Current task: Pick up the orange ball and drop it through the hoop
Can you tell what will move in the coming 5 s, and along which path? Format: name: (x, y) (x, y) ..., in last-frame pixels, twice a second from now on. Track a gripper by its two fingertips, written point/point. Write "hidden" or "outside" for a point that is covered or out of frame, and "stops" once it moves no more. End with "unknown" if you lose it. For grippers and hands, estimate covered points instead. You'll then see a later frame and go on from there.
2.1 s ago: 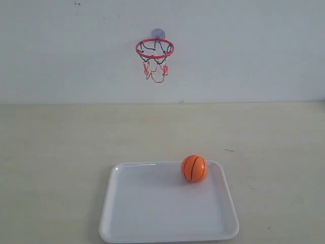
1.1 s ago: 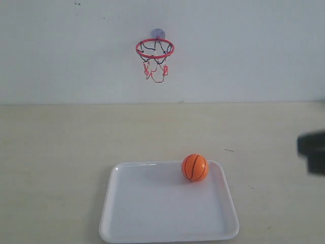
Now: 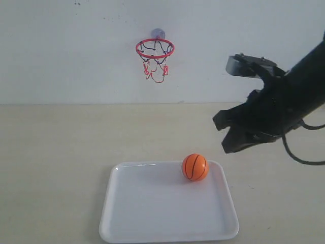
orange toy basketball: (195, 167) (194, 168) (182, 167) (172, 168) (170, 165) (172, 144) (175, 115) (178, 81) (174, 41) (165, 32) (162, 31)
robot's right gripper: (224, 149)/(230, 148) (183, 161)/(212, 162) (174, 169)/(197, 168) (163, 167)/(195, 168) (152, 171)/(184, 172) (155, 161)/(183, 163) (156, 157)/(178, 158) (169, 68)/(190, 80) (160, 35)/(178, 50) (155, 19)/(171, 34) (161, 17)/(177, 32)

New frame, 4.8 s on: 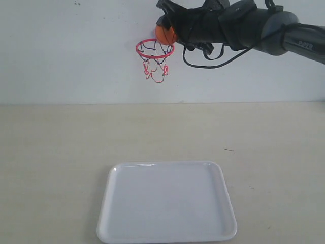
orange toy basketball: (167, 34) (156, 28) (154, 25) (156, 22) (157, 21) (168, 53) (182, 93) (185, 120) (172, 127) (156, 128) (148, 121)
robot's right gripper: (159, 22)/(175, 37) (149, 14)/(166, 29) (148, 12)/(164, 27) (149, 9)/(166, 25) (150, 8)/(167, 24) (149, 15)/(169, 34) (181, 20)/(183, 21) (207, 58)/(207, 58) (247, 83)/(247, 83) (273, 155)/(273, 155) (282, 154)/(282, 154)

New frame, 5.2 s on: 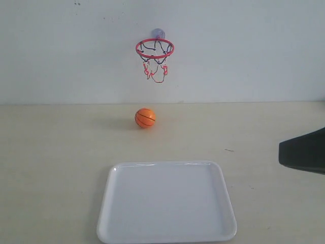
orange toy basketball: (145, 118) (151, 115) (151, 117) (154, 121) stops
robot's right gripper: (282, 154)/(282, 154) (282, 149)/(282, 149) (272, 105)/(272, 105) outside outside outside outside outside outside stops

